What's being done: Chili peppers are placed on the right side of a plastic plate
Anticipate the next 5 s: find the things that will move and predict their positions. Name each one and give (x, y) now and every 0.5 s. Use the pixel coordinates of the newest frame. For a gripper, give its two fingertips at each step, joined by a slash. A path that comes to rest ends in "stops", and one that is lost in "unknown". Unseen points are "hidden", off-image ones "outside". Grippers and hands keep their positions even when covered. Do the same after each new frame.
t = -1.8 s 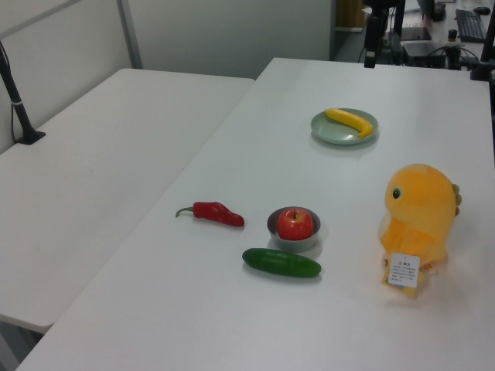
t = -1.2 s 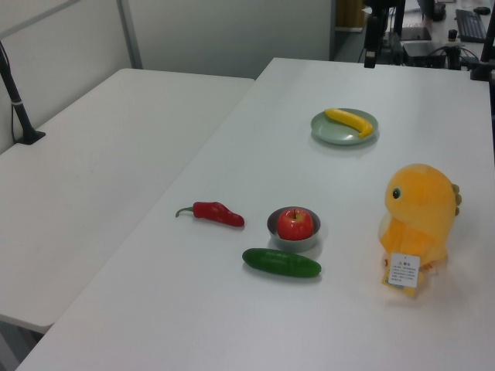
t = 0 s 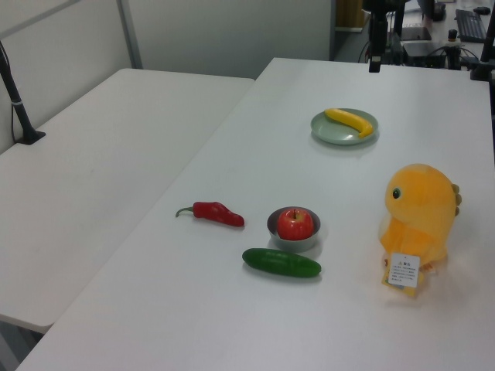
red chili pepper: (214, 214) (214, 214) (214, 214) (214, 214) (214, 214) (214, 214) (214, 214) (214, 214) (211, 215) (209, 206) (213, 160)
gripper: (361, 62)/(361, 76) (340, 87)/(341, 102) (292, 103)/(285, 119) (251, 126)/(238, 141) (233, 149)/(218, 165) (225, 168)/(209, 185) (218, 185)/(202, 202) (216, 201)/(202, 219) (212, 211)/(205, 222) (209, 208)/(205, 216) (212, 161)/(207, 167)

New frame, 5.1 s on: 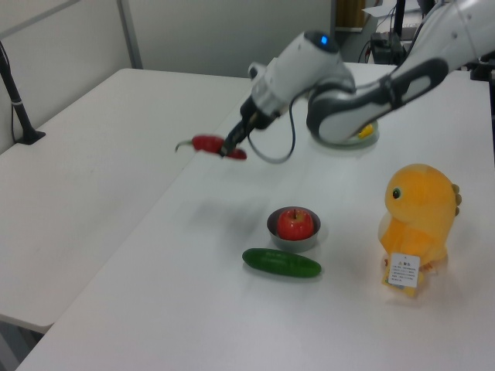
red chili pepper: (215, 147) (245, 88) (283, 59) (325, 54) (357, 65) (365, 79) (367, 92) (362, 102) stops
gripper: (217, 148)/(211, 154) (247, 92)/(239, 95) (287, 62)/(280, 65) (328, 56)/(323, 60) (362, 65)/(358, 67) (372, 82)/(368, 84) (369, 95)/(365, 97) (365, 102)/(359, 107) (367, 95)/(356, 104) (363, 71)/(351, 78) (387, 50)/(372, 51)

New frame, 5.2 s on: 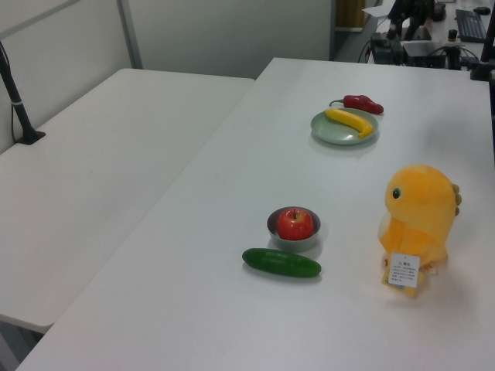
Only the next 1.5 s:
gripper: (400, 41)/(383, 41) (425, 17)/(400, 19) (407, 18)/(386, 23) (395, 29)/(378, 38)

